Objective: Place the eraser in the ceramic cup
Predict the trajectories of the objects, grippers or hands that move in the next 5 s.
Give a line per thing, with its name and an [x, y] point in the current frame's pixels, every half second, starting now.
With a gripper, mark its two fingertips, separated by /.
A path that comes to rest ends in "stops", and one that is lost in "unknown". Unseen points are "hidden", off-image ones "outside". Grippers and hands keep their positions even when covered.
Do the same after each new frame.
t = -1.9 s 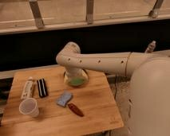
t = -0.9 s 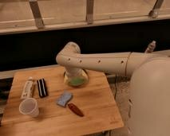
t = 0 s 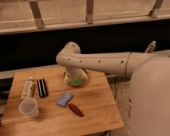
robot's right gripper: [67, 83]/[85, 79] [67, 83]/[85, 78] [58, 78]/[76, 72] [57, 77]/[74, 71] [52, 76]/[69, 69] [41, 73]/[57, 65] [41, 75]/[57, 67] [35, 80]/[50, 72] [34, 80]/[49, 72] [33, 82]/[49, 74] [34, 84]/[50, 77]

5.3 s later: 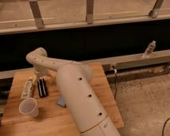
black eraser with white stripes: [42, 88] [44, 87] [46, 87] [45, 88] [43, 85] [41, 80] [43, 71] [45, 71] [45, 71] [44, 73] [38, 77]
robot's right gripper: [35, 85]/[50, 78] [37, 86]/[52, 80] [41, 85]/[49, 82] [44, 83]/[45, 83] [42, 82]/[43, 82] [40, 75]/[41, 74] [42, 65]/[43, 64] [50, 61]/[51, 61] [50, 61]/[51, 61] [43, 62]/[44, 62] [37, 66]/[38, 66]

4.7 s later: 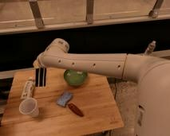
black eraser with white stripes: [41, 75] [36, 79] [34, 79] [30, 81] [22, 85] [21, 87] [23, 90] [25, 92] [27, 92] stops
robot's right gripper: [40, 64]/[41, 64] [34, 67]/[35, 67] [31, 68]/[33, 68] [28, 68]/[29, 68] [18, 72]/[19, 72] [18, 75]/[19, 75] [20, 79]/[22, 79] [23, 81]/[24, 81] [24, 82]/[25, 81] [24, 82]/[25, 81] [23, 84]/[24, 83]

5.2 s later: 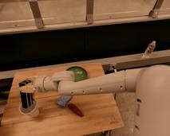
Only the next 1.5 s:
robot's right gripper: [23, 84]/[24, 83] [22, 85]/[24, 83] [18, 89]/[27, 79] [16, 93]/[30, 76]

